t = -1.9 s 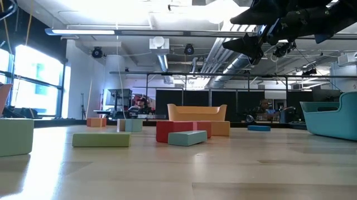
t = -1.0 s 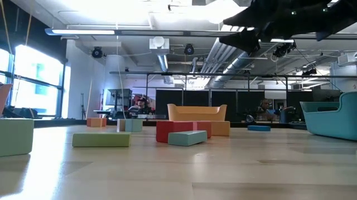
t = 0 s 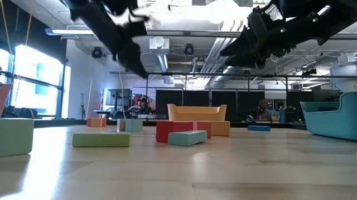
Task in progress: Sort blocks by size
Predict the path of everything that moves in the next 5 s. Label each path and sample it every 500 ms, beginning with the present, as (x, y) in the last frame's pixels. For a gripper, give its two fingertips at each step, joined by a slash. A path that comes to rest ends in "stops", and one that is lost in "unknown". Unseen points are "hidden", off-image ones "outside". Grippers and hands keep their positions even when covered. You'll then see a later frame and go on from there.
large light green block: (10, 137) (10, 137) (10, 137) (26, 137) (62, 135) (79, 134) stops
long flat green block: (102, 140) (102, 140) (102, 140) (102, 140) (114, 139) (123, 138) stops
flat red block: hidden hidden hidden (3, 143) (56, 137) (90, 133) (94, 132) hidden hidden hidden (91, 131)
robot's left gripper: (144, 76)/(148, 78) (130, 77)/(114, 82) outside outside (53, 120)/(48, 132) (79, 103)/(83, 108) (91, 126)/(93, 131) (87, 101)/(91, 106) (84, 114)/(88, 117) (86, 121)/(88, 124) (103, 103)/(106, 99)
robot's right gripper: (221, 55)/(225, 64) (222, 50)/(223, 61) (222, 39)/(219, 48) (220, 36)/(218, 44) (220, 37)/(218, 47) (221, 39)/(219, 50) (221, 39)/(220, 52) (220, 38)/(220, 54) (219, 39)/(221, 56) (219, 39)/(221, 56) (220, 43)/(222, 59)

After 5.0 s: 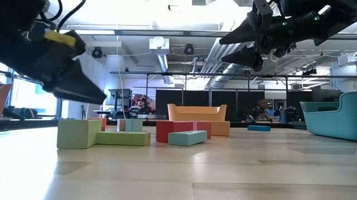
flat red block: (91, 131) (91, 131) (91, 131) (91, 131) (92, 130) (93, 129) (97, 126) (108, 119) (118, 111) (158, 107) (190, 104)
pink plastic basket: (2, 103) (2, 104) (2, 104) (2, 104) (3, 105) (4, 108) stops
robot's left gripper: (103, 103)/(106, 99) (92, 128)/(96, 129) (93, 132)/(96, 134) (96, 130)/(99, 131) (99, 127)/(103, 129) (108, 119)/(110, 120) (112, 118)/(112, 120) (88, 135)/(84, 138) (124, 112)/(123, 111) (183, 70)/(185, 69) (191, 106)/(194, 106)
robot's right gripper: (220, 43)/(222, 59) (220, 43)/(222, 60) (220, 44)/(222, 60) (221, 42)/(222, 59) (221, 41)/(222, 58) (221, 41)/(222, 58) (221, 42)/(223, 59) (221, 43)/(223, 59) (225, 33)/(226, 49) (231, 37)/(235, 48) (235, 53)/(239, 62)

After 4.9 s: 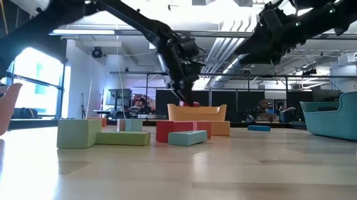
small orange block: (96, 122) (96, 122) (96, 122) (96, 122) (96, 122) (96, 122) (96, 122) (94, 122) (92, 122) (96, 120) (104, 116)
robot's left gripper: (189, 104)/(191, 105) (192, 106)/(196, 106) (199, 78)/(203, 75) (193, 53)/(198, 50) (128, 84)/(136, 83) (100, 104)/(109, 104) (89, 113)/(98, 114) (86, 116)/(97, 118) (87, 122)/(101, 121) (86, 121)/(99, 120) (88, 121)/(94, 121)
robot's right gripper: (235, 53)/(239, 62) (236, 51)/(240, 61) (236, 49)/(240, 60) (237, 48)/(241, 60) (225, 57)/(231, 65) (221, 64)/(227, 72) (220, 63)/(227, 71) (220, 62)/(226, 72) (221, 60)/(226, 70) stops

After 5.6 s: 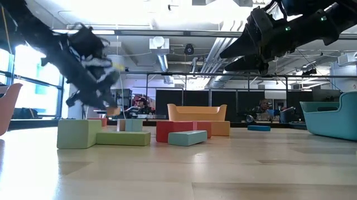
pink plastic basket: (4, 110) (4, 110) (4, 110) (4, 110) (4, 110) (4, 110) (5, 112) (10, 114) (14, 114) stops
robot's left gripper: (111, 109)/(116, 107) outside outside outside outside outside outside outside/(3, 115) (1, 87)/(14, 91) (65, 53)/(73, 52) (112, 72)/(121, 70)
robot's right gripper: (221, 56)/(225, 69) (219, 51)/(223, 64) (217, 42)/(220, 57) (218, 41)/(219, 54) (218, 40)/(219, 53) (218, 40)/(219, 53) (218, 40)/(219, 53) (218, 40)/(219, 53) (218, 40)/(219, 53) (220, 35)/(220, 49) (220, 37)/(220, 50)

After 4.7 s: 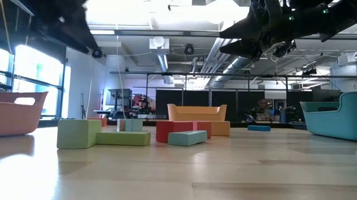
flat blue block: (259, 128) (259, 128) (259, 128) (259, 128) (255, 129) (230, 85) (224, 65) (225, 76) stops
robot's left gripper: (91, 52)/(98, 50) (144, 66)/(151, 61) (173, 62)/(179, 56) (177, 74)/(183, 69) (179, 72)/(185, 68) (193, 53)/(195, 57) (218, 53)/(219, 64) (225, 66)/(226, 74) (224, 73)/(224, 81) (226, 70)/(226, 78) (229, 67)/(229, 72)
robot's right gripper: (220, 36)/(220, 49) (223, 60)/(230, 68) (261, 113)/(271, 112) (256, 128)/(266, 127) (257, 136)/(260, 136) (226, 83)/(224, 88) (224, 59)/(220, 67) (221, 75)/(219, 82) (222, 75)/(219, 83) (224, 71)/(222, 81) (224, 71)/(222, 81)

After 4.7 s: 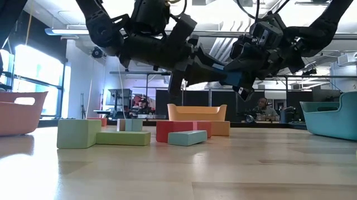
flat blue block: (227, 75) (223, 74) (199, 65) (183, 93) hidden hidden hidden hidden hidden hidden hidden
large red block: (175, 132) (175, 132) (175, 132) (175, 132) (175, 132) (175, 132) (175, 132) (175, 132) (175, 132) (164, 131) (161, 129)
robot's left gripper: (227, 69)/(227, 76) (229, 68)/(229, 70) (195, 58)/(195, 59) (180, 96)/(181, 96) (182, 102)/(184, 102) (189, 93)/(190, 94) (191, 75)/(191, 75) (172, 71)/(173, 70) (137, 62)/(138, 64) (132, 61)/(134, 63) (132, 61)/(133, 63)
robot's right gripper: (224, 71)/(222, 81) (222, 67)/(219, 81) (218, 69)/(221, 79) (221, 78)/(226, 85) (221, 79)/(226, 85) (224, 84)/(228, 90) (227, 73)/(225, 79) (233, 65)/(219, 73) (183, 97)/(170, 99) (177, 126)/(165, 126) (167, 97)/(164, 101)

